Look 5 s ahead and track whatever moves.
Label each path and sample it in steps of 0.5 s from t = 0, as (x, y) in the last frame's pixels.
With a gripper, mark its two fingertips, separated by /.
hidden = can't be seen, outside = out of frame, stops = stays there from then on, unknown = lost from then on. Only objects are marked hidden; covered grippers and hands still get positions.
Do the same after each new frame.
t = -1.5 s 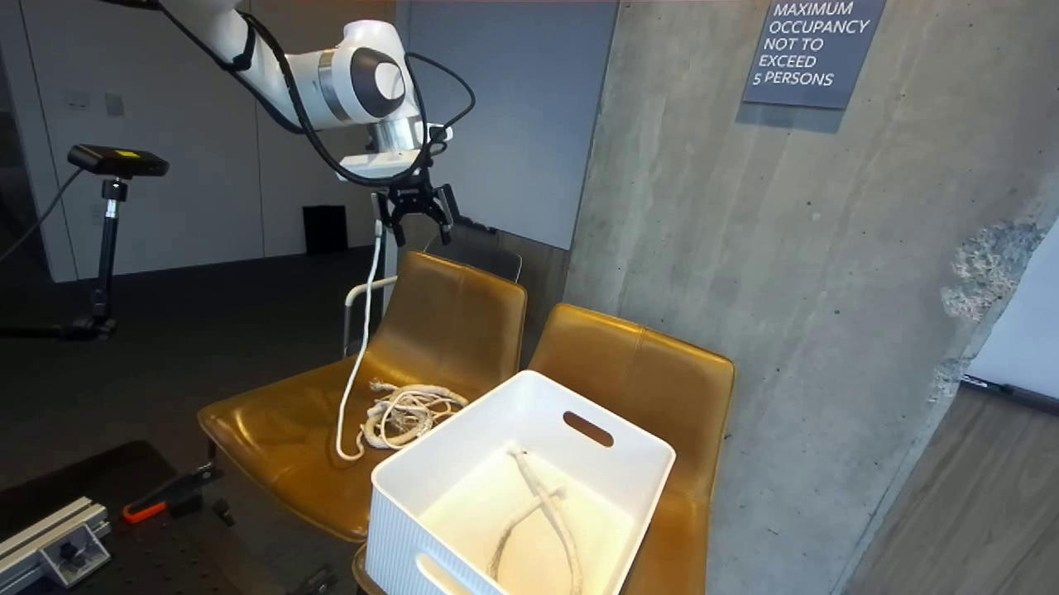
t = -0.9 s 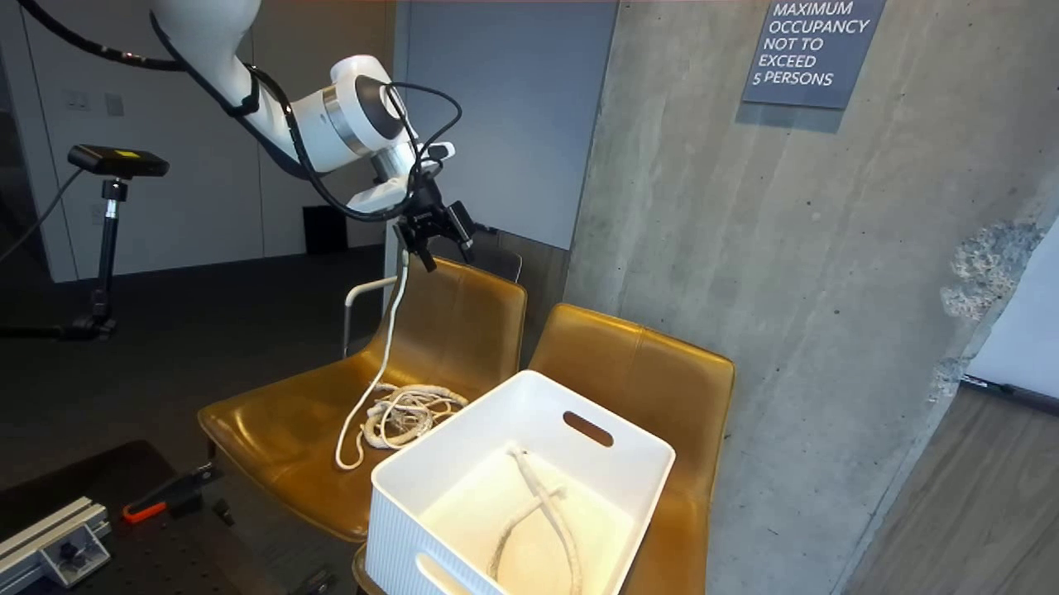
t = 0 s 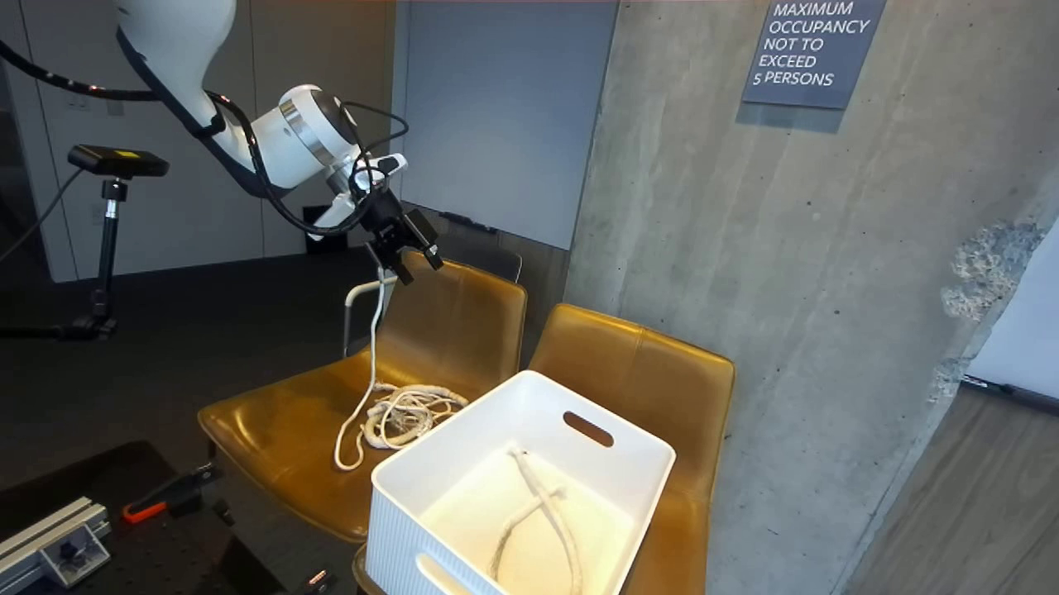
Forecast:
thin white cable: (374, 393) (375, 395) (377, 397) (377, 399) (379, 399) (389, 403) (402, 412) (402, 421) (399, 425) (425, 417) (454, 422)
gripper: (441, 265)/(414, 280) (452, 280)/(425, 294) (450, 285)/(422, 299) (449, 290)/(422, 304) (447, 290)/(419, 304) (500, 285)/(468, 301) (543, 329)/(501, 340) (572, 401)/(518, 403) (537, 426)/(480, 432) (613, 392)/(554, 404) (642, 429)/(592, 437)

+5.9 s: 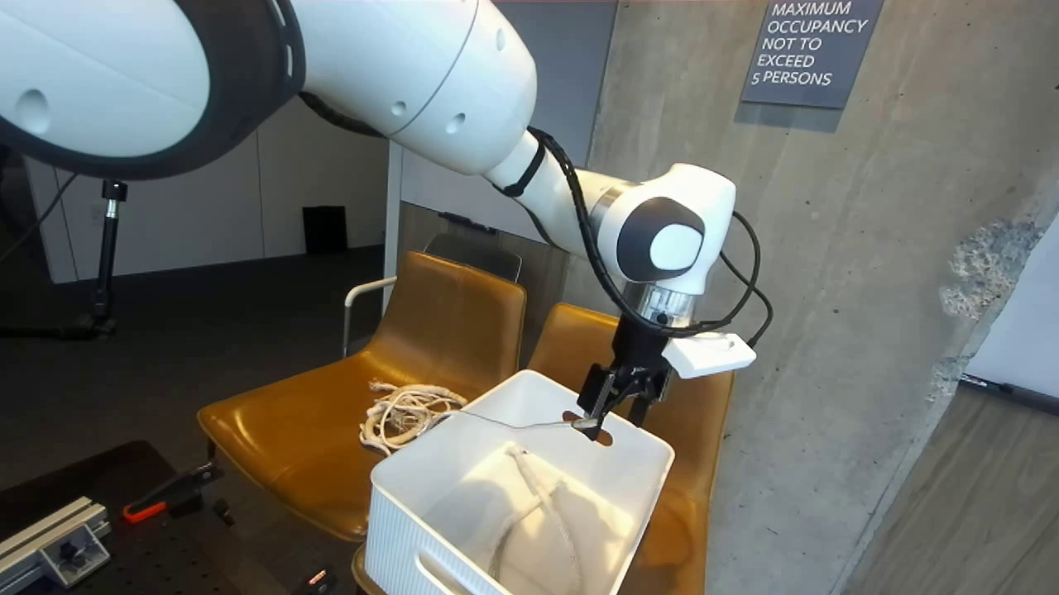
thick white rope: (539, 526) (539, 526) (539, 526) (539, 526) (539, 526) (539, 526) (539, 526) (539, 529) (542, 532) (549, 524) (559, 471)
thin white cable: (458, 423) (439, 431) (427, 443) (432, 452) (443, 455) (447, 455) (447, 456) (447, 457) (447, 457) (446, 453) (444, 445)
gripper: (633, 427)/(592, 439) (587, 462)/(541, 479) (528, 512)/(476, 536) (542, 548)/(485, 577) (596, 526)/(540, 556) (605, 535)/(551, 563) (601, 539)/(551, 565) (588, 557)/(549, 577) (580, 560)/(570, 566) (587, 530)/(580, 534) (593, 429)/(585, 432)

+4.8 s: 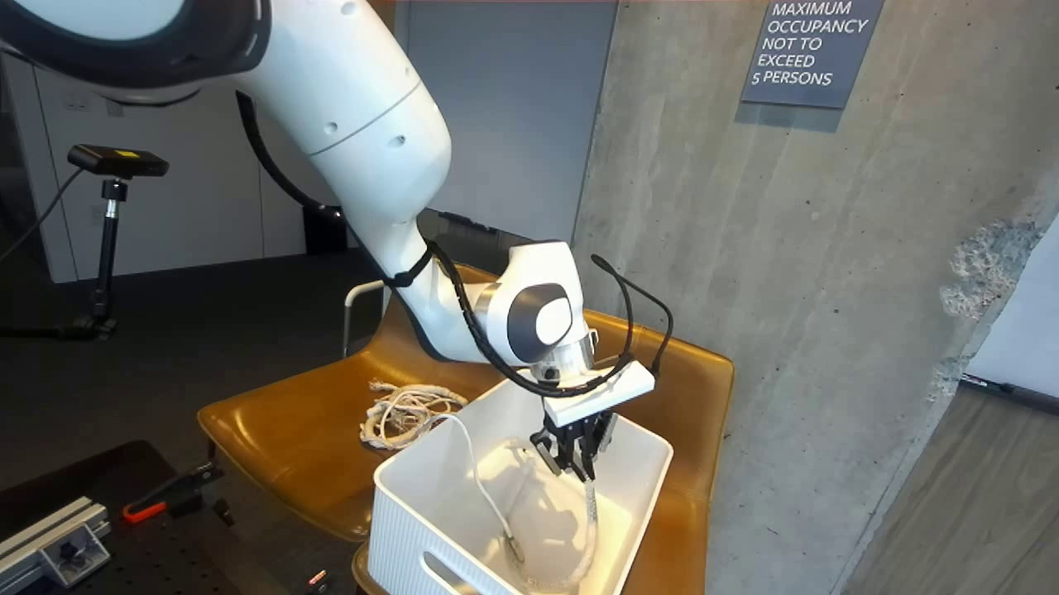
thick white rope: (554, 517) (567, 403) (527, 288) (482, 206) (465, 186) (464, 242) (433, 297) (402, 329) (383, 354) (349, 419) (340, 435)
thin white cable: (445, 451) (442, 436) (439, 427) (437, 420) stops
gripper: (589, 479)/(581, 483) (597, 342)/(589, 346) (555, 192)/(547, 196) (496, 105)/(490, 109) (479, 88)/(473, 92) (487, 161)/(481, 165) (470, 231)/(463, 233) (397, 264)/(390, 265) (398, 297)/(391, 298) (426, 305)/(400, 310) (474, 317)/(430, 332)

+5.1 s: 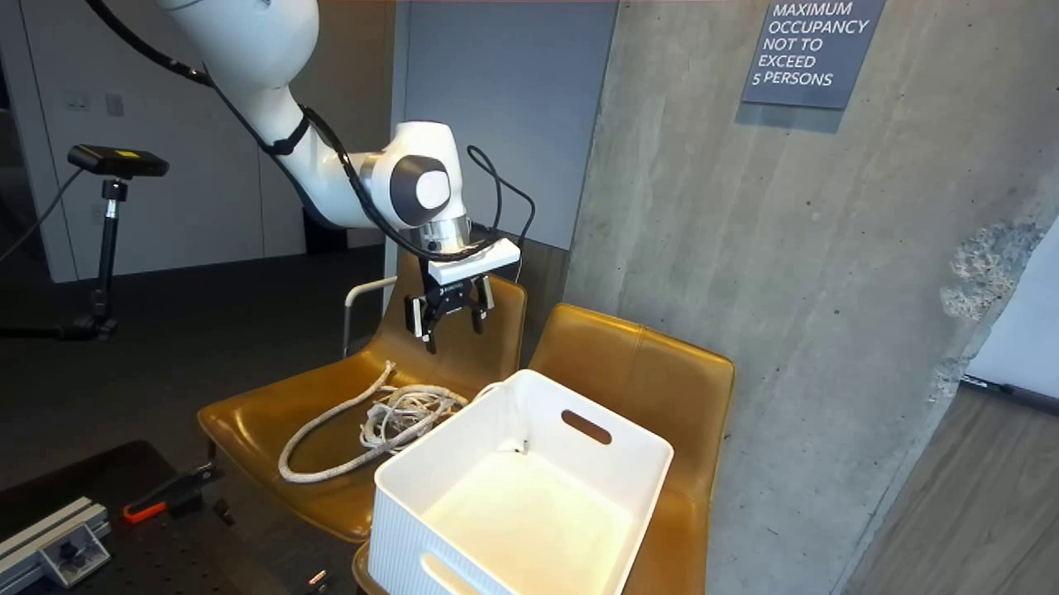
thin white cable: (437, 418) (437, 418) (438, 420) (427, 402) (413, 382) (399, 363) (382, 360) (393, 393) stops
gripper: (478, 331)/(436, 349) (492, 381)/(461, 409) (494, 391)/(476, 413) (492, 395)/(489, 400) (480, 358)/(479, 359) (400, 271)/(399, 272) (367, 260)/(366, 261) (392, 267)/(383, 273) (416, 256)/(379, 266) (491, 258)/(438, 267) (525, 313)/(466, 322)

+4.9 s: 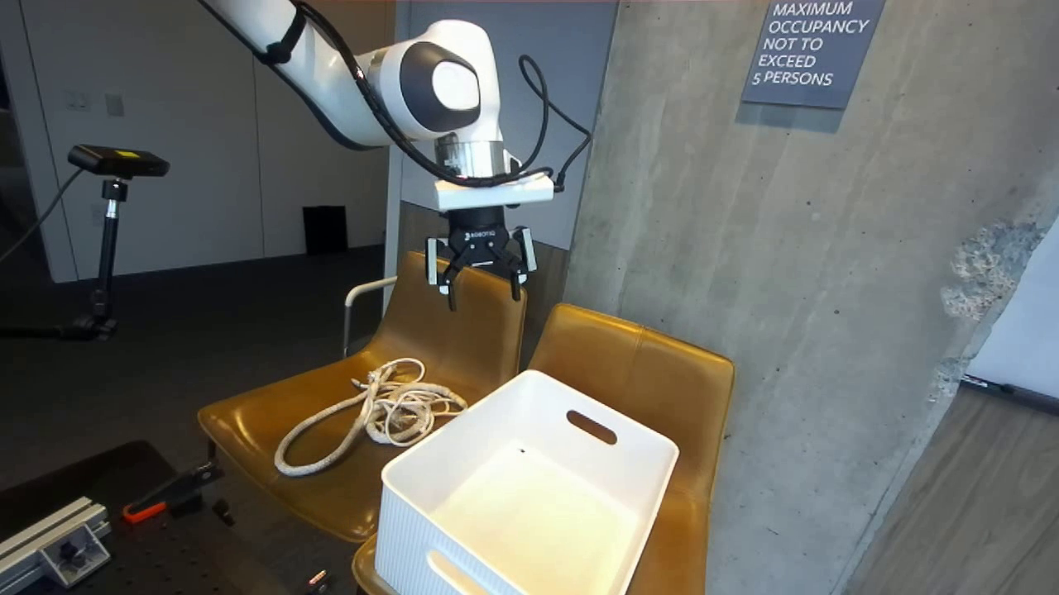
gripper: (516, 299)/(458, 308) (548, 334)/(486, 342) (549, 335)/(487, 343) (549, 335)/(487, 343) (549, 335)/(487, 343) (549, 335)/(487, 343) (549, 335)/(487, 343) (546, 332)/(486, 342) (483, 294)/(431, 306) (432, 293)/(387, 302) (426, 341)/(384, 348)

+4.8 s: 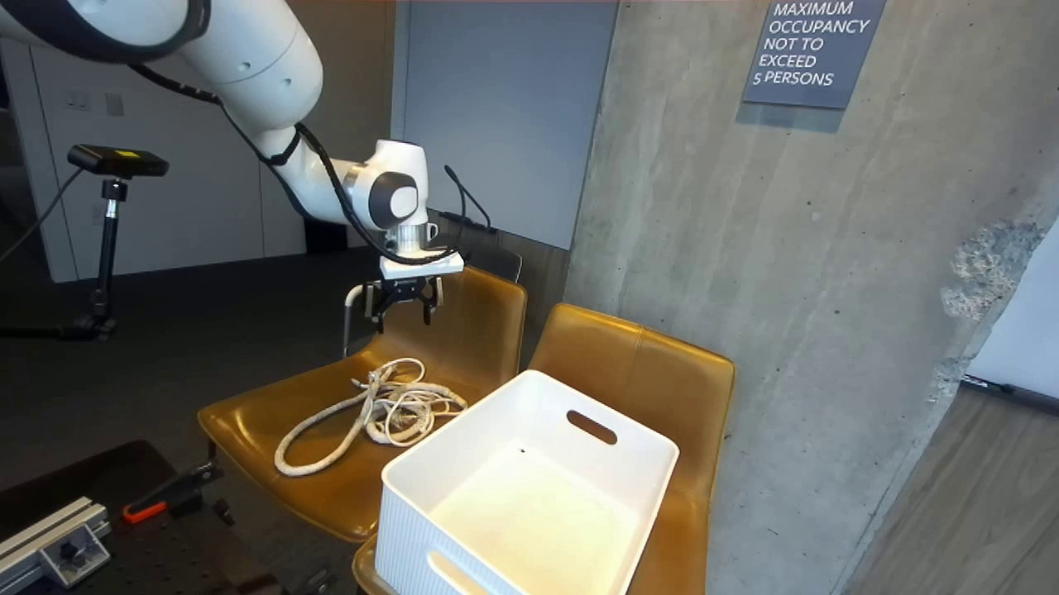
thick white rope: (331, 428) (331, 428) (329, 430) (333, 432) (340, 434) (374, 428) (416, 401) (490, 332) (569, 258) (622, 202) (634, 213)
thin white cable: (397, 397) (397, 397) (397, 407) (398, 411) (401, 413) (420, 401) (435, 381) (471, 352) (533, 294) (580, 244) (594, 249)
coiled white rope: (415, 413) (415, 413) (415, 413) (414, 415) (417, 415) (440, 402) (462, 362) (519, 295) (620, 188) (680, 117) (692, 125)
gripper: (427, 321)/(384, 329) (423, 360)/(382, 367) (410, 396)/(369, 402) (403, 427)/(362, 432) (407, 435)/(383, 439) (439, 418)/(435, 419) (457, 352)/(454, 353) (511, 282)/(507, 284) (614, 171)/(610, 174) (676, 81)/(671, 85) (690, 92)/(686, 96)

